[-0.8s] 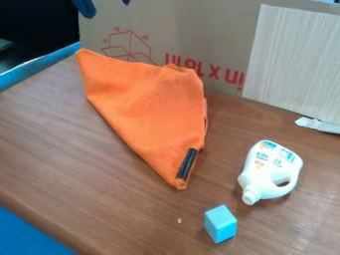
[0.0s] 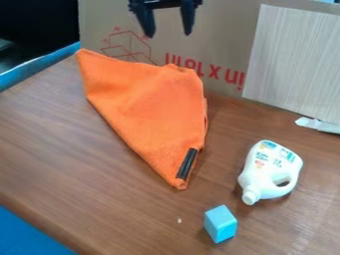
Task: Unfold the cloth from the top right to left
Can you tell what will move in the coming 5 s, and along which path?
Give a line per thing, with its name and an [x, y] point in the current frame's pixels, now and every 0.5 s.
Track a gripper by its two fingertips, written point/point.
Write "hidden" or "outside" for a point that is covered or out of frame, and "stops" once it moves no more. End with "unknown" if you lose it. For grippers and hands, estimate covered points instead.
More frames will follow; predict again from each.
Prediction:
orange cloth: [151, 108] [151, 108] [151, 108] [151, 108] [153, 106] [154, 107] [153, 111] [152, 115] [140, 119] [113, 121] [99, 122]
black robot gripper: [150, 37]/[188, 35] [166, 45]/[203, 44] [165, 57]/[201, 56] [169, 68]/[200, 68] [178, 74]/[198, 75] [163, 79]/[175, 79] [131, 88]/[142, 88] [99, 98]/[109, 96] [63, 104]/[73, 103] [22, 105]/[33, 106] outside

